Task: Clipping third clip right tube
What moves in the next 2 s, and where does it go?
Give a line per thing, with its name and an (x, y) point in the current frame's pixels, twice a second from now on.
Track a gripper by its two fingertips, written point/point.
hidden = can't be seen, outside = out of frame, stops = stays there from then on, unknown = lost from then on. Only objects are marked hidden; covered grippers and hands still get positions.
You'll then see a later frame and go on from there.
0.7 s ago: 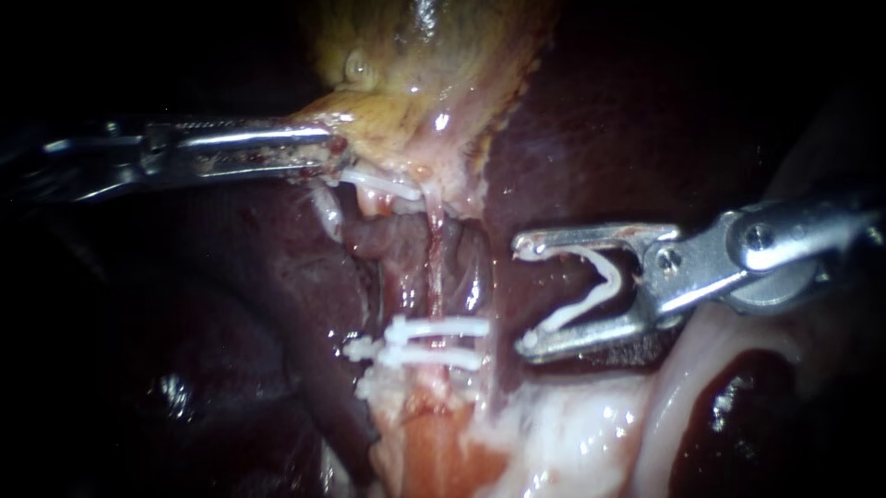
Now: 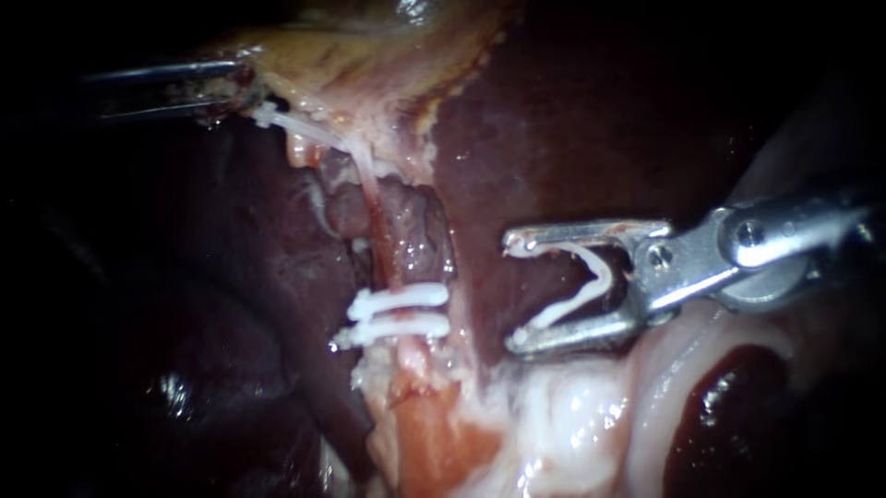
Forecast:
white surgical clip: (563, 290) (446, 234) (371, 208) (356, 210) (357, 210)
right gripper: (504, 241)/(508, 346) (403, 190)/(385, 277) (325, 170)/(307, 251) (302, 181)/(285, 252) (296, 196)/(291, 237)

